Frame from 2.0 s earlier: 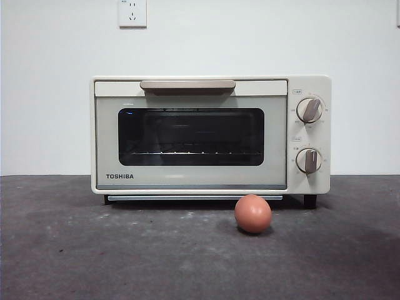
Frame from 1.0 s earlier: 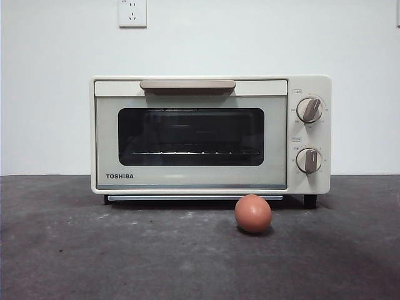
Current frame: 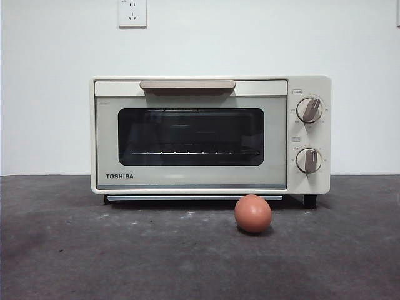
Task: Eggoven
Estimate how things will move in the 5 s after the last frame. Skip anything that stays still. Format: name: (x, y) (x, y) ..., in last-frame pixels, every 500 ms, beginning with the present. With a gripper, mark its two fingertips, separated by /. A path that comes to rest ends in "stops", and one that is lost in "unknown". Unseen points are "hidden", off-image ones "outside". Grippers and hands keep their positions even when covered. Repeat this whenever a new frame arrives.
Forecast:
brown egg: (253, 214) (253, 214) (253, 214) (253, 214) (253, 214) (253, 214) (253, 207) (262, 150) (303, 33) (344, 0) hidden
left gripper: outside outside outside outside outside outside outside outside (71, 27)/(74, 21) (147, 52)/(150, 48) (172, 82)/(176, 79)
right gripper: outside outside outside (280, 85)/(318, 112) (236, 183)/(279, 188) (230, 217)/(271, 219) (231, 213)/(267, 211) (238, 152)/(275, 153) (266, 40)/(311, 48) outside outside

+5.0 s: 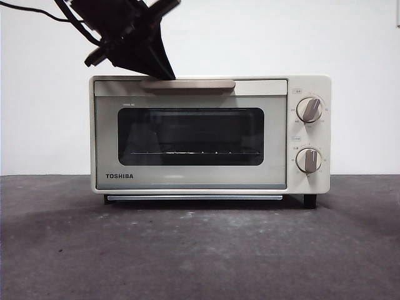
brown egg: hidden hidden hidden hidden (289, 19) (212, 115) (221, 143) (225, 145) stops
toaster oven door: (191, 134) (191, 134) (188, 137) (184, 204) stops
left gripper: (172, 82)/(176, 79) (180, 84)/(183, 80) (211, 101)/(216, 97) (214, 129)/(221, 124) (107, 16)/(112, 11) outside outside outside outside outside (46, 154)/(49, 149)
right gripper: outside outside outside outside (264, 15)/(306, 27) (193, 114)/(225, 121) (204, 146)/(234, 146) (207, 150)/(238, 150) (205, 151)/(240, 152) (209, 85)/(246, 94) outside

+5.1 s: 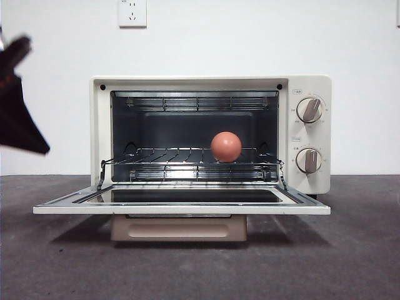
brown egg: (226, 147) (226, 147) (227, 143) (224, 133) (223, 141) stops
toaster oven door: (184, 206) (184, 206) (184, 195) (189, 137) (191, 134) stops
left gripper: (46, 154)/(49, 149) (66, 215)/(70, 209) (74, 220)/(79, 214) (98, 153)/(100, 148) (101, 122)/(102, 119) (86, 47)/(88, 43) (37, 12)/(39, 7) outside outside outside outside

